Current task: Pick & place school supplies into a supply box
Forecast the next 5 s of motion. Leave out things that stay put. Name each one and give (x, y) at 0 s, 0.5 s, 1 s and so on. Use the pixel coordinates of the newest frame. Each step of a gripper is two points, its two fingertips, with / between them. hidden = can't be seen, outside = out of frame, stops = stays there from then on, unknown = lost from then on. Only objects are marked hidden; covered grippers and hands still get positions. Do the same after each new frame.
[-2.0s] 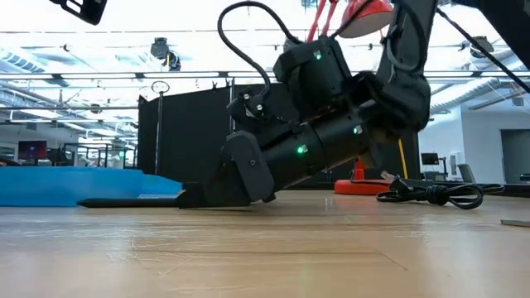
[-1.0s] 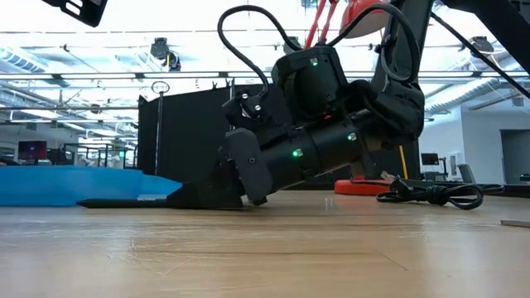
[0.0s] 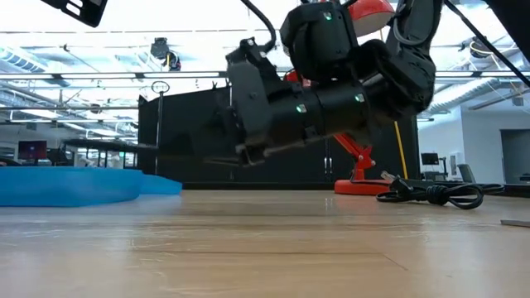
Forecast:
black marker: (125, 147) (99, 116) (91, 113) (74, 119) (36, 156) hidden hidden hidden hidden hidden hidden
robot's right gripper: (160, 131)/(161, 132) (124, 101)/(126, 103) (130, 86)/(131, 87) (100, 98)/(102, 100) (70, 136)/(72, 138) (70, 133)/(82, 141) (5, 109)/(19, 117) outside outside outside outside

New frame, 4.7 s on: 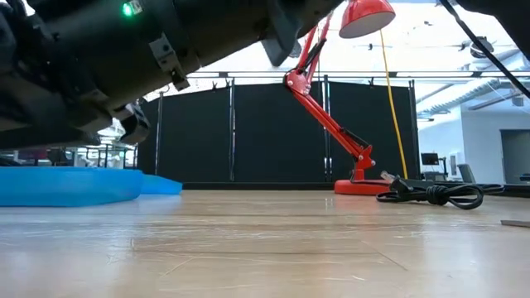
robot's right gripper: outside outside (10, 83)/(11, 83) (52, 115)/(52, 115) (89, 111)/(89, 111) (138, 88)/(138, 88) (142, 93)/(142, 93) (142, 93)/(142, 93) (151, 86)/(151, 86) (171, 81)/(171, 81) (159, 89)/(159, 89)

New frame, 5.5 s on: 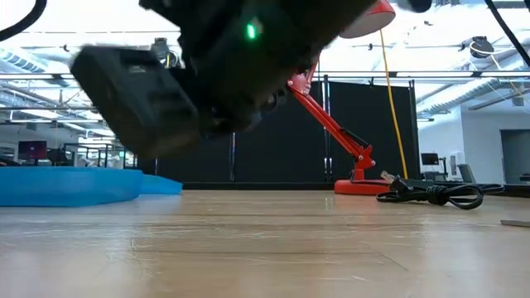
robot's right gripper: (155, 128)/(155, 128) (110, 131)/(110, 131) (3, 70)/(3, 70) (39, 93)/(39, 93) (63, 109)/(63, 109) (63, 109)/(63, 109) (60, 107)/(64, 109) (23, 64)/(52, 85) outside outside outside

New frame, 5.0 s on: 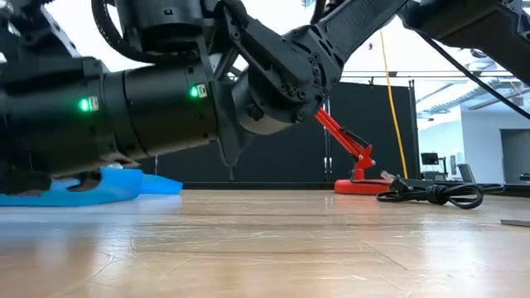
robot's right gripper: outside outside outside outside outside outside outside outside (50, 129)/(54, 128) (76, 139)/(81, 139) (79, 140)/(95, 137)

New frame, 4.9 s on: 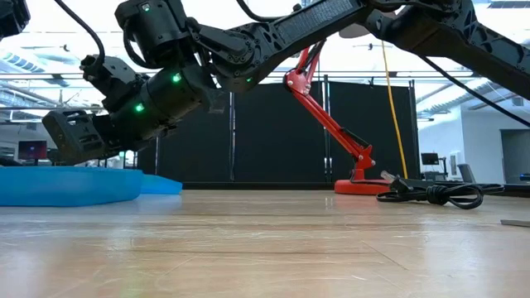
robot's right gripper: (82, 140)/(95, 137) (76, 134)/(90, 131) (136, 123)/(146, 120) (211, 111)/(217, 107) (269, 90)/(271, 88) (291, 54)/(293, 53) (313, 30)/(315, 30) (379, 41)/(379, 41) (426, 49)/(426, 49) outside outside

